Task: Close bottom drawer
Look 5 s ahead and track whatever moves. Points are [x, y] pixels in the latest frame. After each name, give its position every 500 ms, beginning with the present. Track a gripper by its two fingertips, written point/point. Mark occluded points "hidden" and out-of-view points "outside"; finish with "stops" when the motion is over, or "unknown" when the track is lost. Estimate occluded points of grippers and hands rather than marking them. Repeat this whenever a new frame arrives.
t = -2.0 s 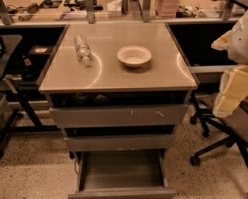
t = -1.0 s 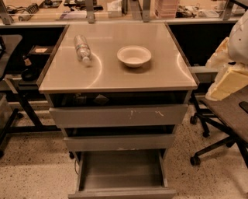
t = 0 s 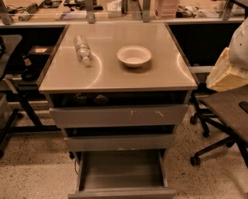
robot gripper with yellow padded fingers: [207, 80]/[208, 85] [199, 110]/[200, 114] [188, 147]/[188, 151] [186, 160]/[186, 164] [183, 172]/[183, 176] [175, 188]/[175, 192] [170, 197]/[170, 197] [167, 197]/[167, 197] [164, 197]/[164, 197] [158, 197]/[158, 197] [156, 197]/[156, 197]

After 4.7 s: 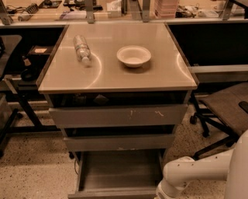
grey wooden drawer: [122, 175] [122, 175] [122, 175] [122, 175] [122, 175] [122, 175] [122, 175] [122, 174] [121, 171] [121, 168] [121, 165]
robot gripper with yellow padded fingers: [155, 197]/[155, 197] [156, 197]/[156, 197] [155, 197]/[155, 197] [153, 197]/[153, 197] [152, 197]/[152, 197] [152, 197]/[152, 197] [151, 197]/[151, 197] [150, 196]/[150, 197] [149, 191]/[150, 194] [148, 186]/[150, 189] [147, 181]/[149, 184]

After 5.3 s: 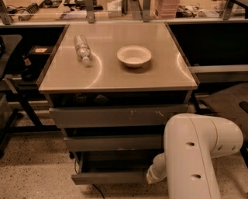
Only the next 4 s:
grey wooden drawer: [121, 163] [121, 163] [121, 159] [121, 155] [121, 154] [121, 153] [121, 151] stops
robot gripper with yellow padded fingers: [147, 179]/[149, 182] [150, 179]/[151, 182] [150, 173]/[151, 176] [150, 168]/[151, 171] [150, 168]/[152, 171] [149, 165]/[150, 168] [148, 162]/[149, 165] [152, 163]/[153, 166] [163, 168]/[164, 171]

